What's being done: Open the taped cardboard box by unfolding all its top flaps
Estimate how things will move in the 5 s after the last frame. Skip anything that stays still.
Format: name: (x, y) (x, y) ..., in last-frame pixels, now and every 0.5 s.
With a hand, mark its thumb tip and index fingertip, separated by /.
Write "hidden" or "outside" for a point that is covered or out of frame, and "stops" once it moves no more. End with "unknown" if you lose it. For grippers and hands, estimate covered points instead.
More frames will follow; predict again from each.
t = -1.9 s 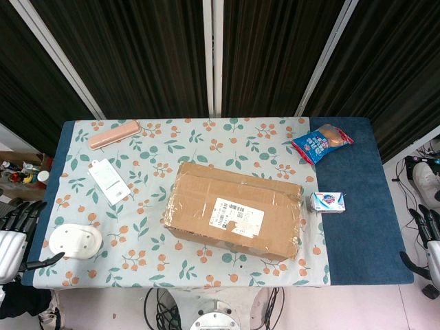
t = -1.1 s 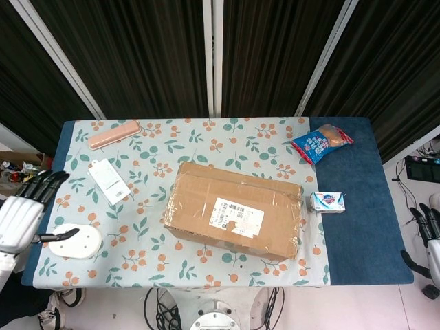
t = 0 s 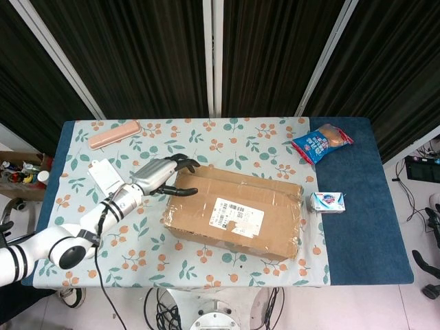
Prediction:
brown cardboard box: (233, 211) (234, 214) (234, 214) (232, 219) (232, 217) (232, 217) (232, 217) (232, 217) (233, 213) (238, 190) (234, 213)
left robot hand: (197, 190)/(199, 166) (203, 198)/(207, 171) (178, 217)/(188, 176) (129, 238)/(137, 190) (63, 243)/(56, 192) (54, 248)/(44, 199) (53, 252)/(43, 203) (55, 253)/(45, 205) (56, 251)/(45, 203) stops
right robot hand: (414, 251)/(426, 208) (416, 250)/(430, 208) (412, 246)/(428, 204) (392, 243)/(401, 202) (327, 232)/(321, 188) (271, 239)/(251, 199) (258, 241)/(236, 206) (261, 234)/(241, 195) (281, 190)/(266, 149) (309, 140)/(302, 101) (276, 175)/(252, 157)

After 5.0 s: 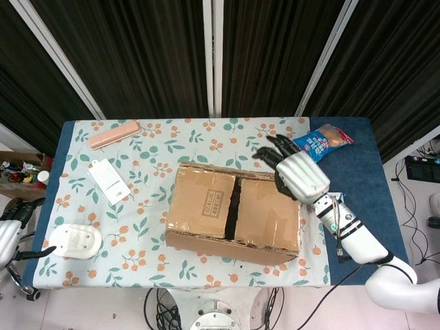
brown cardboard box: (234, 213) (234, 213) (234, 213) (234, 213) (239, 214) (244, 214) (255, 214) (254, 215) (250, 215) (249, 215) (244, 213)
left robot hand: (56, 247)/(45, 199) (55, 247)/(43, 199) (52, 248)/(40, 199) (49, 247)/(37, 199) (54, 246)/(42, 198) (60, 245)/(51, 196) (69, 243)/(61, 194) (73, 240)/(67, 190) (72, 239)/(65, 189) (66, 240)/(56, 191) (60, 241)/(48, 191)
right robot hand: (276, 175)/(252, 157) (261, 211)/(248, 213) (248, 216)/(230, 208) (245, 216)/(231, 210) (260, 209)/(245, 205) (305, 211)/(290, 207) (372, 223)/(349, 200) (368, 217)/(344, 184) (295, 214)/(273, 182) (242, 216)/(214, 183) (217, 203)/(191, 169)

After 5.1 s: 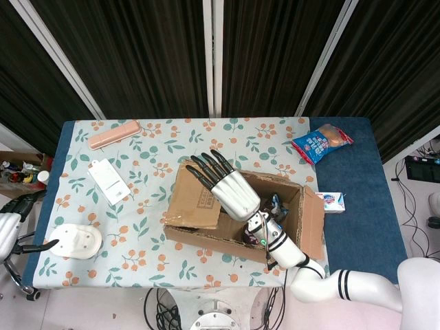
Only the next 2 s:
brown cardboard box: (243, 213) (242, 212) (232, 211) (232, 211) (241, 212)
left robot hand: (58, 241)/(47, 191) (54, 240)/(42, 190) stops
right robot hand: (212, 200)/(186, 166) (188, 188)/(162, 149) (165, 180)/(139, 144) (195, 174)/(169, 136) (231, 166)/(205, 124)

